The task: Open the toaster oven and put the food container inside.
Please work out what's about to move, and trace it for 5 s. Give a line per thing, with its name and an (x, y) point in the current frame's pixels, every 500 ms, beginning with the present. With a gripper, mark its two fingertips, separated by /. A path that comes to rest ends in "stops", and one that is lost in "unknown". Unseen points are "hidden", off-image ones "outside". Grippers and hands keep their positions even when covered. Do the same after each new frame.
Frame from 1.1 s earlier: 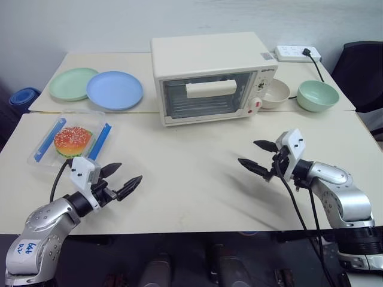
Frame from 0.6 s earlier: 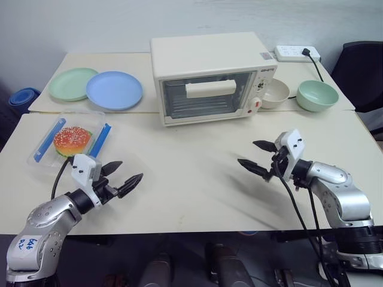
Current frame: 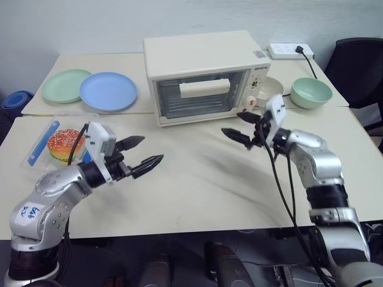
glass toaster oven door with white handle: (201, 94) (202, 93) (203, 97) (204, 104) (205, 115) (205, 131) (205, 138) stops
clear food container with blue clips holding a burger: (64, 144) (61, 144) (62, 143) (60, 143) (61, 144) (63, 144) (63, 143) (63, 143) (62, 144) (62, 144) (92, 143)
left gripper: (145, 138)/(163, 155) (139, 117)/(159, 136) (133, 109)/(154, 127) (149, 87)/(157, 95) (164, 106)/(168, 110) (163, 133)/(166, 136) (125, 141)/(136, 144) (89, 144)/(104, 148) (71, 153)/(80, 157) (52, 162)/(56, 166) (72, 155)/(74, 158)
right gripper: (236, 114)/(221, 129) (224, 91)/(207, 106) (225, 97)/(206, 112) (225, 107)/(206, 123) (239, 132)/(225, 150) (241, 132)/(233, 157) (224, 127)/(220, 156) (215, 129)/(212, 158) (213, 128)/(210, 157) (212, 127)/(207, 156) (221, 130)/(215, 156)

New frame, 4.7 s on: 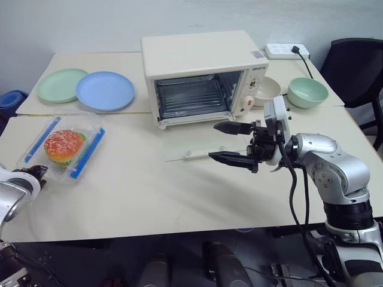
glass toaster oven door with white handle: (203, 139) (206, 139) (208, 139) (210, 139) (208, 138) (206, 138) (203, 138) (203, 138) (203, 138) (199, 132) (200, 93)
clear food container with blue clips holding a burger: (62, 147) (111, 141) (160, 135) (200, 130) (199, 130) (197, 129) (196, 100) (196, 96) (194, 95) (190, 94) (194, 90)
left gripper: (45, 166)/(48, 169) (90, 148)/(92, 151) (134, 130)/(136, 134) (171, 115)/(174, 119) (167, 136)/(170, 140) (171, 148)/(174, 150) (180, 114)/(183, 117) (146, 116)/(151, 125) (111, 117)/(120, 142) (104, 108)/(116, 133) (101, 109)/(114, 133)
right gripper: (213, 127)/(208, 154) (227, 131)/(219, 156) (240, 136)/(229, 159) (253, 139)/(239, 159) (234, 152)/(227, 162) (216, 156)/(214, 158) (208, 118)/(206, 120) (221, 135)/(219, 138) (239, 158)/(238, 160) (234, 132)/(232, 134) (274, 115)/(266, 127)

